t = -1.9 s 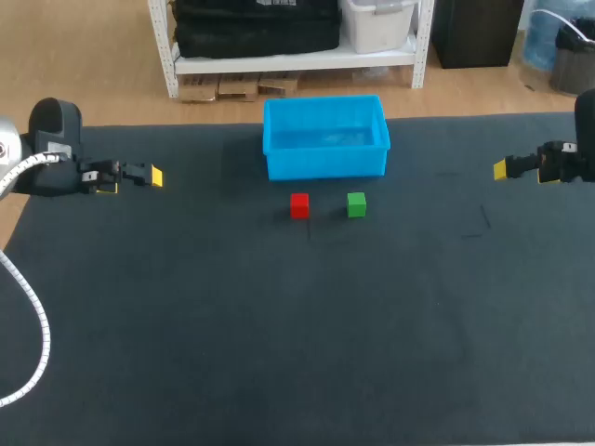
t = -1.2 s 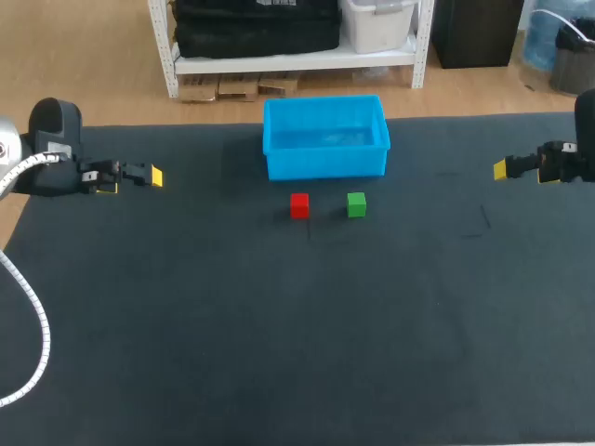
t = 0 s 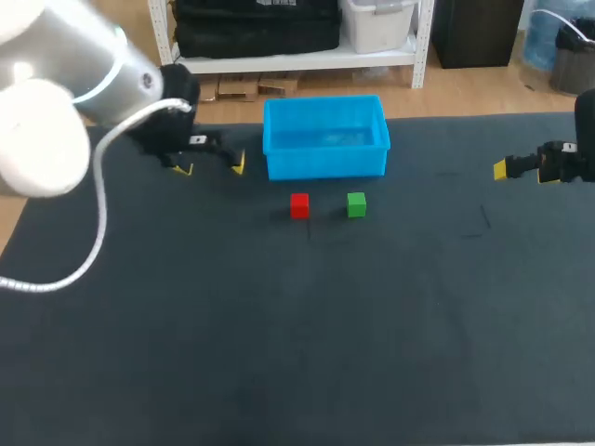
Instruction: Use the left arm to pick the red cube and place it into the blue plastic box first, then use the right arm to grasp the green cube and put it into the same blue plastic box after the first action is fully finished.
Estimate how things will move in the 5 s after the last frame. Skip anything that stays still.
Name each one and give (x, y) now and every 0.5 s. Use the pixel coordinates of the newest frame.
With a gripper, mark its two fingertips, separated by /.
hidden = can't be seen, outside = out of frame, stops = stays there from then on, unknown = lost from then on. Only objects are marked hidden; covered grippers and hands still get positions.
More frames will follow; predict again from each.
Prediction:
red cube: (299, 205) (299, 205) (299, 205) (299, 205) (299, 205) (299, 205) (299, 205) (299, 205) (296, 202) (287, 169) (269, 139)
robot's left gripper: (189, 169)/(237, 170) (193, 166)/(242, 168) (196, 171)/(249, 164) (236, 169)/(287, 166) (258, 184)/(308, 183) (265, 198)/(313, 197) (269, 204)/(317, 204) (281, 207)/(309, 207) (286, 205)/(302, 205) (278, 173)/(294, 173) (260, 142)/(278, 143)

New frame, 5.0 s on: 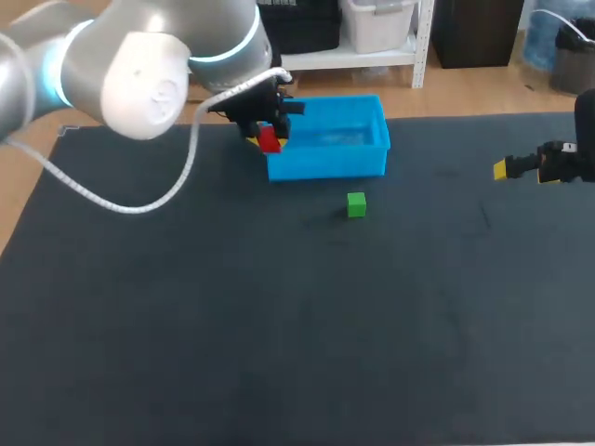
red cube: (269, 139) (269, 125) (269, 111) (277, 113) (288, 118) (298, 124) (314, 147) (317, 151) stops
robot's left gripper: (260, 142)/(278, 143) (253, 140)/(271, 142) (259, 111)/(275, 113) (280, 109)/(295, 111) (289, 122)/(303, 124) (292, 124)/(307, 126) (281, 119)/(322, 124) (273, 102)/(315, 110) (240, 108)/(283, 118) (194, 146)/(239, 158) (165, 187)/(207, 202)

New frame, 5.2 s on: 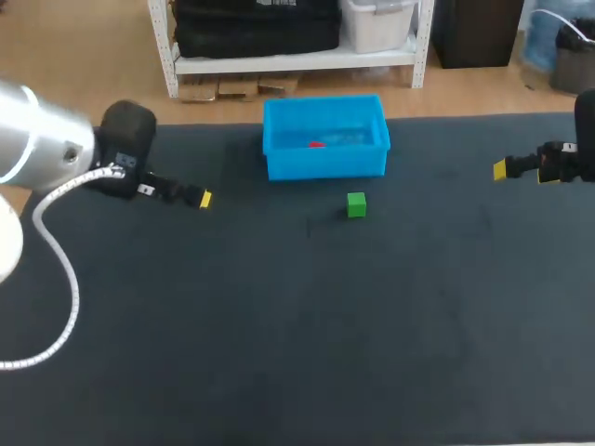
robot's right gripper: (496, 176)/(537, 179) (496, 176)/(537, 179) (455, 158)/(497, 150) (382, 176)/(431, 163) (374, 175)/(425, 157) (365, 188)/(418, 179) (345, 197)/(395, 189) (338, 202)/(386, 195) (339, 207)/(386, 201) (339, 209)/(381, 203) (350, 205)/(366, 203)

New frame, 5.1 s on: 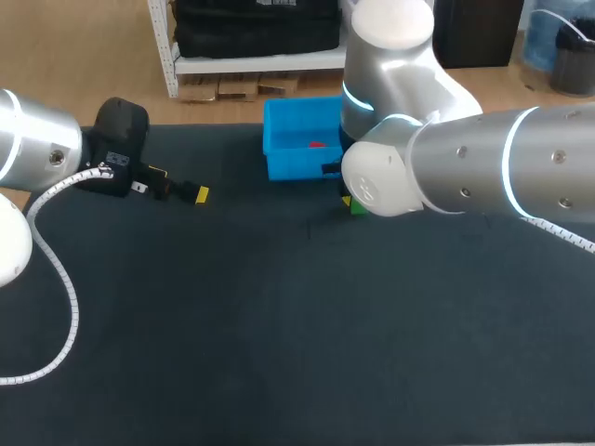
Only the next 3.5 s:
green cube: (359, 202) (361, 152) (368, 124) (360, 114) (349, 106) (344, 114) (342, 117) (341, 119)
robot's right gripper: (350, 202)/(366, 200) (351, 152)/(368, 151) (356, 117)/(374, 116) (355, 116)/(373, 115) (337, 104)/(355, 103) (334, 113)/(350, 112) (333, 118)/(349, 116) (330, 119)/(345, 117)

